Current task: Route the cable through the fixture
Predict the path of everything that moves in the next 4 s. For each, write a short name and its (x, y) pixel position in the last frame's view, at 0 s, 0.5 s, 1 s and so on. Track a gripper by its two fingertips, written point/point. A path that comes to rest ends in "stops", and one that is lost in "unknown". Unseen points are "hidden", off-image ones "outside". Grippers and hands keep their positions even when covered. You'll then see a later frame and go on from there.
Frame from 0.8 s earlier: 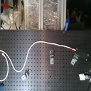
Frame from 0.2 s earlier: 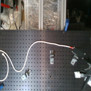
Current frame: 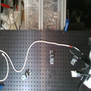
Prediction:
robot's right gripper: (84, 63)/(84, 63) (76, 65)/(76, 64) (69, 65)/(70, 64) (67, 60)/(68, 60) (67, 57)/(67, 57) (68, 54)/(69, 54) (74, 53)/(74, 52) (72, 53)/(73, 52) (70, 54)/(70, 53)

